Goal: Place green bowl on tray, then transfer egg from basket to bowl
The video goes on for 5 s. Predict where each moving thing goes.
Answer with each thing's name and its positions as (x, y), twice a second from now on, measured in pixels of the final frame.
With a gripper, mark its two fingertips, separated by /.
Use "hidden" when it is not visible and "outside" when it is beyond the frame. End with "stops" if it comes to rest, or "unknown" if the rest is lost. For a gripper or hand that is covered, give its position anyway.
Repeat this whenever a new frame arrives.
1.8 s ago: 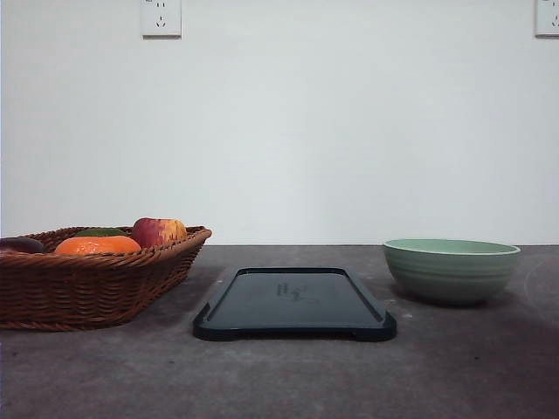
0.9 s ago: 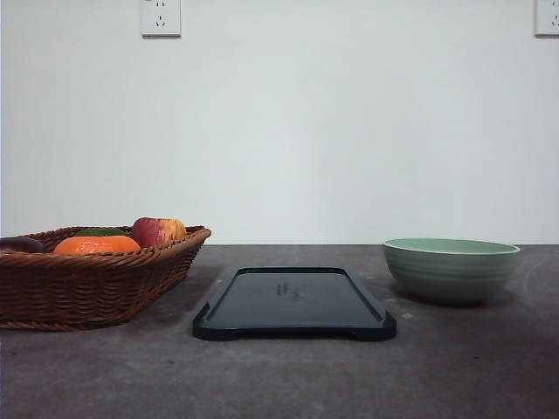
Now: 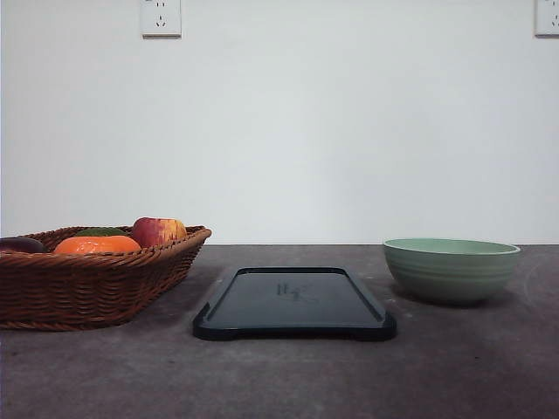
green bowl: (452, 271) (452, 271) (452, 271) (452, 271) (452, 271) (452, 271) (456, 250) (374, 213) (297, 212) (283, 253) (281, 268)
robot's left gripper: outside (34, 118)/(34, 118) (43, 139)/(76, 122) stops
robot's right gripper: outside (540, 151)/(540, 152) (500, 161)/(536, 172) (519, 142)/(556, 151) (490, 165)/(521, 170) (486, 242)/(515, 246) (507, 258)/(507, 258) (431, 169)/(431, 169) (323, 205)/(323, 205) (322, 242)/(322, 242) (311, 239)/(331, 243)

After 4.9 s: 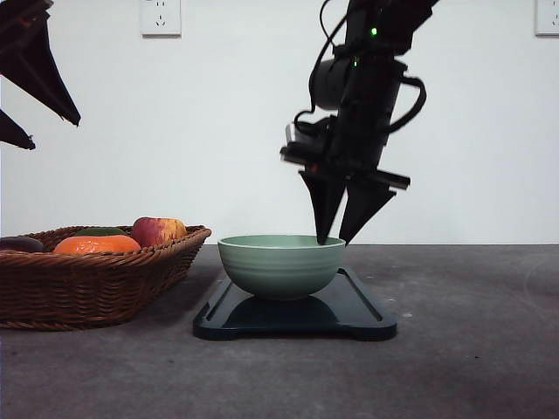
brown egg: hidden hidden hidden hidden hidden hidden hidden hidden hidden (107, 204) (213, 171)
robot's left gripper: (43, 139)/(76, 122) (43, 139)/(76, 122) (38, 146)/(72, 129) (24, 163)/(60, 145) (29, 163)/(67, 150) (83, 209)/(117, 203) (74, 263)/(112, 260) (84, 271)/(106, 270) (85, 271)/(103, 270) (92, 211)/(110, 209) (219, 159)/(234, 151)
robot's right gripper: (313, 251)/(331, 254) (319, 182)/(338, 186) (371, 167)/(391, 172) (501, 198)/(526, 200) (526, 181)/(551, 181) (529, 188)/(554, 188) (529, 188)/(554, 188) (529, 188)/(554, 187) (525, 185)/(550, 184) stops

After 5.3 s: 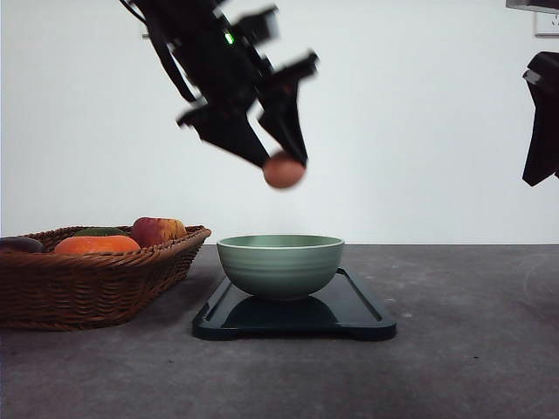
brown egg: (284, 170) (286, 238) (285, 253) hidden hidden hidden hidden hidden hidden hidden hidden
robot's left gripper: (289, 169)/(305, 164) (291, 241)/(308, 239) (291, 261)/(308, 260) (285, 269)/(313, 268) (276, 220)/(308, 216) (239, 160)/(265, 149) (139, 146)/(167, 133) (31, 205)/(65, 192) (40, 206)/(40, 206) (36, 162)/(36, 162) outside
robot's right gripper: (525, 184)/(550, 184) (525, 184)/(550, 184) (524, 184)/(549, 183) (524, 184)/(549, 183) (524, 184)/(549, 183) (524, 184)/(549, 183) (524, 184)/(549, 183) (519, 183)/(543, 183) (530, 182)/(533, 182) stops

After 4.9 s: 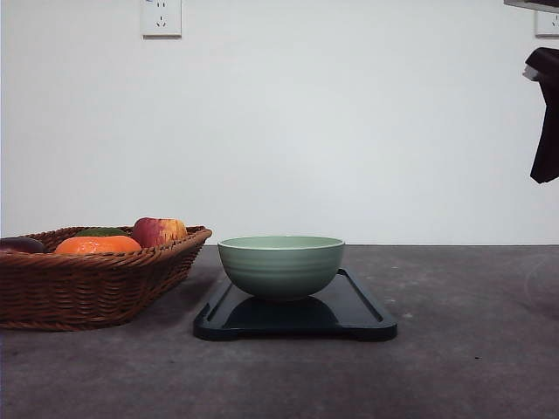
robot's right gripper: (530, 182)/(533, 182) (530, 182)/(533, 182) (530, 182)/(533, 182) (532, 178)/(534, 178) outside outside outside stops

